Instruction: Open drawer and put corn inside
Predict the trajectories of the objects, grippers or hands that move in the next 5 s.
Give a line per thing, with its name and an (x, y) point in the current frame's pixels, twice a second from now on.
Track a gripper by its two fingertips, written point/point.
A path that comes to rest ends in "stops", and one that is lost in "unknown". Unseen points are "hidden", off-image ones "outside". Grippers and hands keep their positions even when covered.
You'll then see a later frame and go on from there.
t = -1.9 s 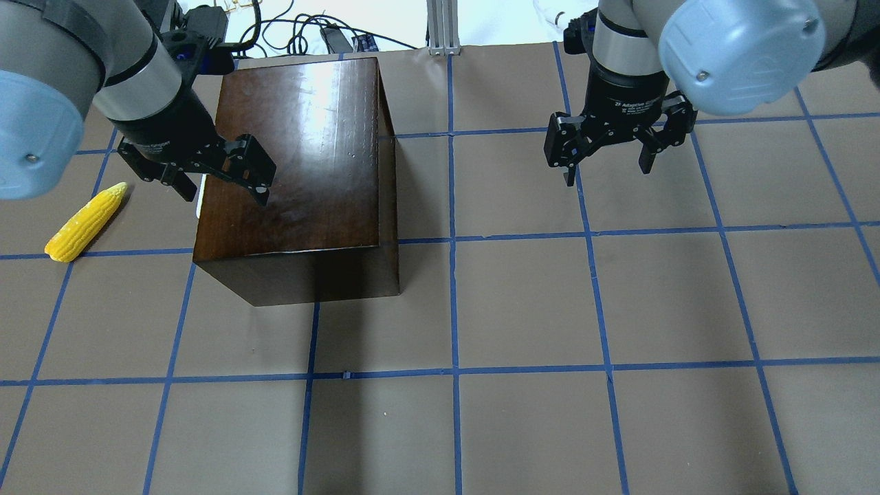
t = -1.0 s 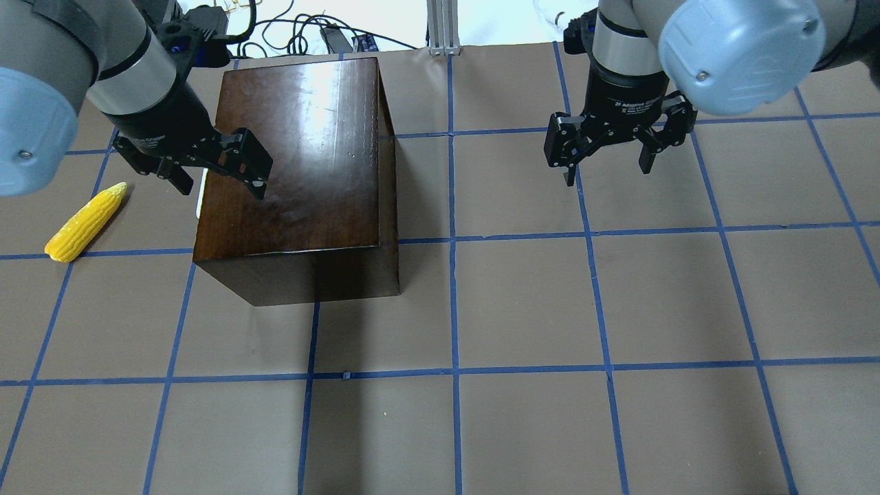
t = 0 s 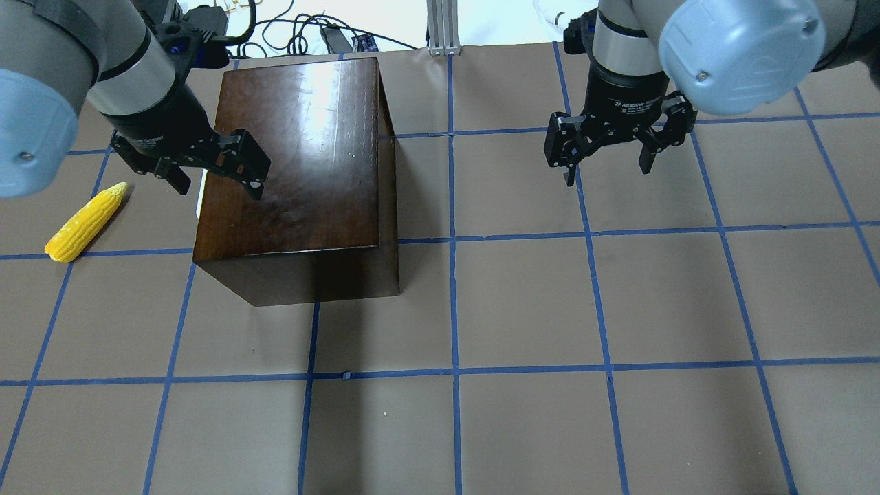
robot's left gripper: (189, 188)/(256, 194) (185, 186)/(252, 192) (182, 182)/(250, 187) (141, 171)/(209, 170) (92, 155)/(159, 153) (58, 153)/(120, 153) (50, 160)/(103, 161) (76, 162)/(122, 160) (103, 169)/(145, 161) (117, 173)/(158, 162) (152, 173)/(191, 159)

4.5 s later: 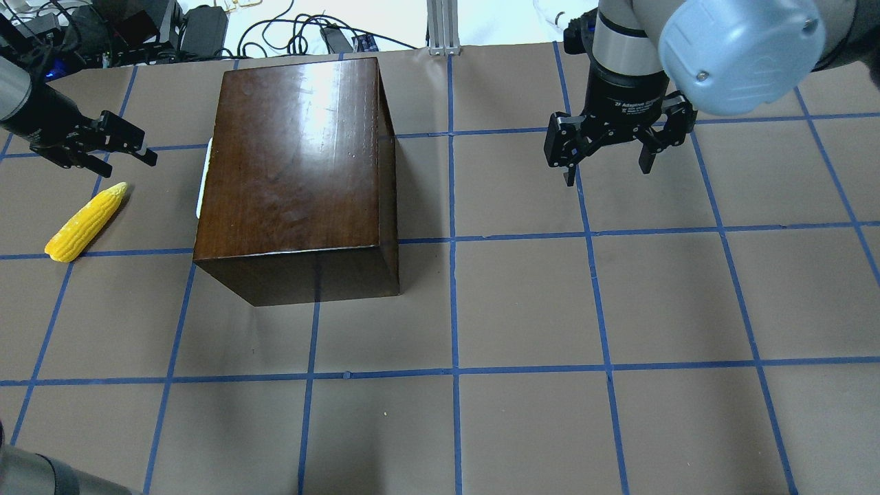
wooden drawer with white handle: (283, 182) (283, 182) (283, 182) (283, 182) (283, 182) (283, 182) (283, 182) (280, 182) (276, 182) (269, 182) (261, 182)
robot's left gripper: (115, 173)/(157, 162) (149, 173)/(188, 160) (169, 182)/(207, 168) (176, 188)/(213, 175) (182, 196)/(219, 183) (186, 200)/(222, 186) (185, 198)/(220, 186) (181, 196)/(216, 186) (177, 196)/(212, 187) (171, 197)/(206, 187) (161, 197)/(196, 187)

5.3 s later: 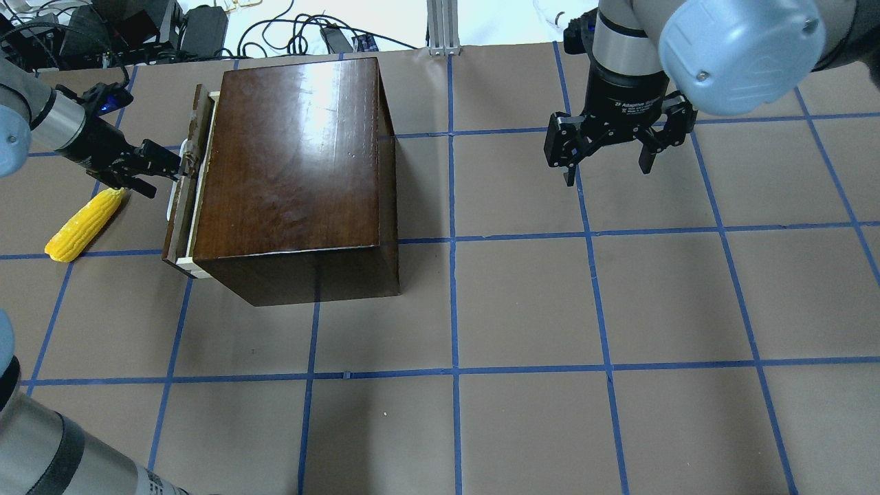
wooden drawer with white handle: (259, 182) (252, 182) (246, 182) (240, 182) (233, 183) (225, 183) (218, 183) stops
robot's left gripper: (156, 193)/(191, 184) (150, 193)/(185, 186) (144, 188)/(180, 181) (140, 189)/(176, 183) (127, 193)/(164, 186) (118, 192)/(156, 186) (113, 189)/(150, 183) (109, 188)/(146, 183) (108, 188)/(145, 183) (101, 187)/(140, 182) (82, 172)/(123, 167)

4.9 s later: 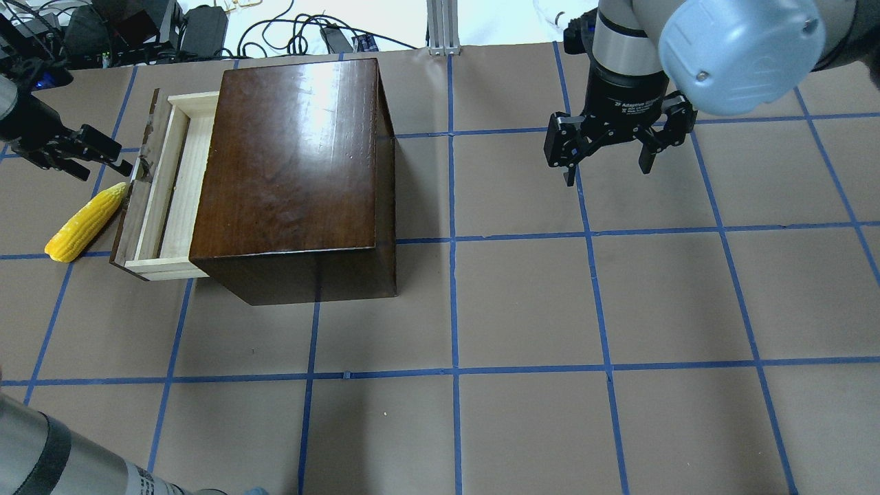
yellow corn cob: (85, 223) (85, 223) (85, 223) (85, 223) (85, 223) (85, 223) (85, 223) (85, 223) (85, 223) (72, 208) (48, 175)
robot's left gripper: (92, 179)/(131, 174) (38, 158)/(82, 155) (7, 174)/(47, 182) (15, 191)/(50, 208) (33, 208)/(65, 229) (54, 220)/(82, 241) (55, 229)/(82, 250) (56, 230)/(83, 250) (65, 237)/(80, 248) (56, 227)/(65, 234) (25, 194)/(36, 200)

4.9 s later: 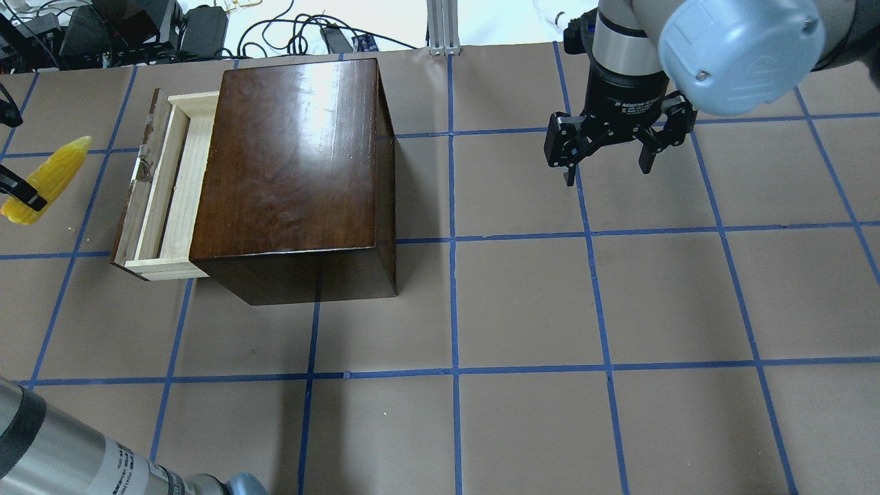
yellow corn cob: (47, 182) (53, 155) (78, 141) (140, 153) (167, 162) (178, 166) (186, 167) stops
robot's left gripper: (33, 204)/(43, 210) (27, 171)/(40, 175) (77, 154)/(92, 154) (141, 171)/(156, 169) (159, 189)/(173, 187) (170, 189)/(183, 187) (180, 189)/(193, 186) (156, 182)/(196, 174) (129, 154)/(177, 144) (121, 128)/(178, 117) (166, 133)/(228, 125)

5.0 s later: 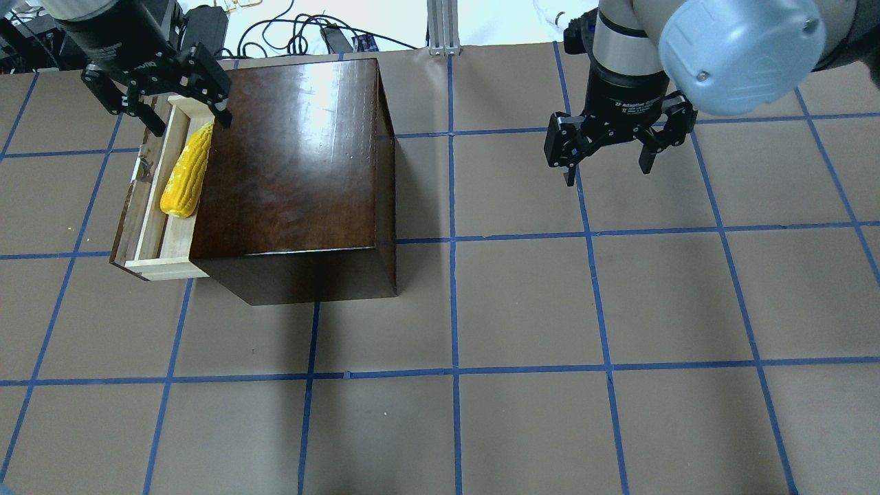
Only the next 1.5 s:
robot's left gripper: (168, 134)/(230, 126) (198, 164)/(262, 159) (205, 180)/(271, 178) (203, 184)/(270, 182)

